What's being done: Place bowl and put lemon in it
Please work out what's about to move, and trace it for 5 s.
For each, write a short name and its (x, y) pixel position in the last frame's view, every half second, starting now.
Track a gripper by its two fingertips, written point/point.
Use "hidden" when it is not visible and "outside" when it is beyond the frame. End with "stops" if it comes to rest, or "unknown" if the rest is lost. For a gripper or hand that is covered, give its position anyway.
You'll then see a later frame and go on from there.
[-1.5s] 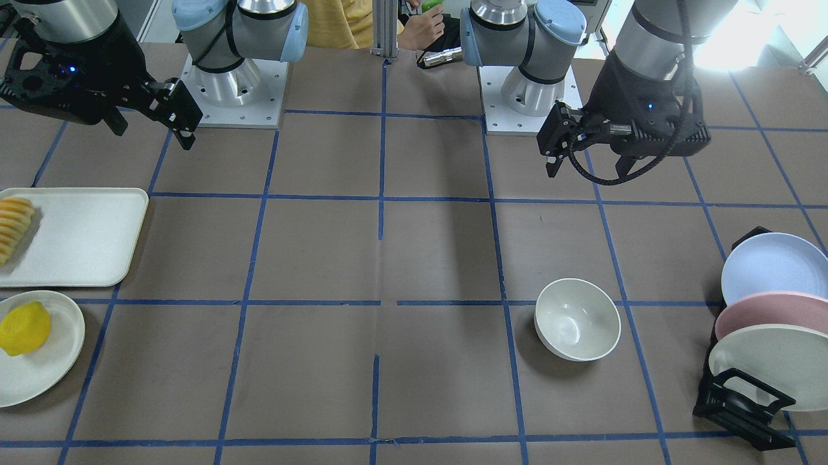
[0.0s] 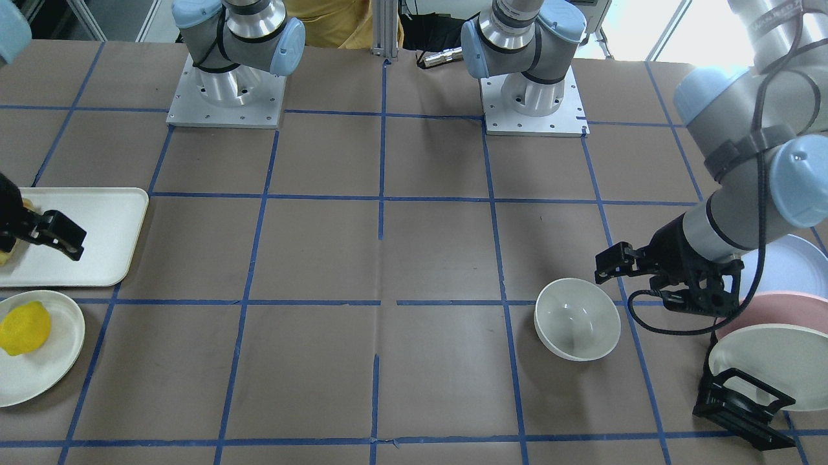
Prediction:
white bowl: (577, 319) (577, 319) (577, 319) (560, 317) (526, 312) (492, 307) (427, 295) (381, 289) stops
yellow lemon: (25, 328) (25, 328) (25, 328) (21, 320) (15, 305) (9, 290) (98, 284) (197, 282) (264, 284) (335, 289) (382, 295)
robot's left gripper: (647, 286)/(597, 279) (637, 323)/(592, 318) (622, 325)/(582, 321) (603, 324)/(593, 323) (599, 321)/(599, 321) (491, 305)/(491, 305) (422, 288)/(422, 288) (417, 296)/(417, 296) (470, 292)/(430, 293) (552, 228)/(495, 222) (589, 182)/(527, 175)
robot's right gripper: (77, 254)/(14, 245) (38, 307)/outside (41, 328)/outside (59, 327)/(7, 333) (36, 312)/outside (44, 281)/(3, 281) (143, 279)/(105, 275) (236, 283)/(200, 277) (318, 290)/(283, 285) (383, 292)/(350, 290) (398, 292)/(367, 291)

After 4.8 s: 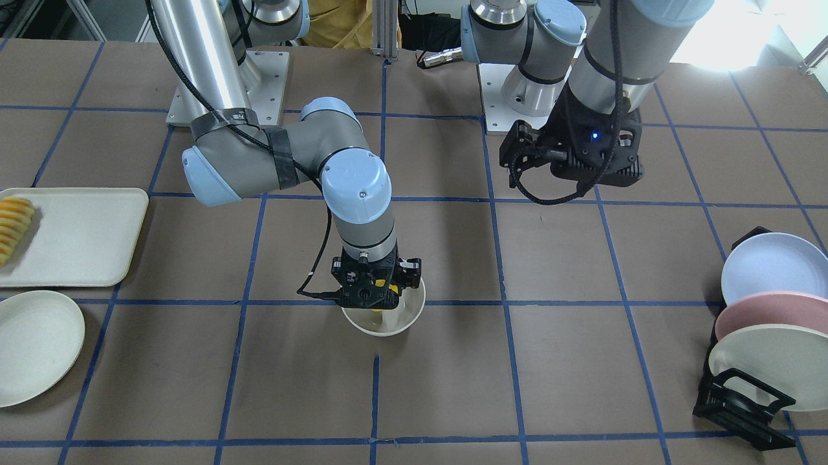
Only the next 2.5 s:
robot's left gripper: (576, 191)/(515, 184) (607, 174)/(545, 169) stops
robot's right gripper: (397, 291)/(365, 290) (399, 296)/(369, 295) (404, 295)/(356, 294) (349, 252)/(293, 247) (236, 187)/(176, 175) (220, 161)/(161, 148)

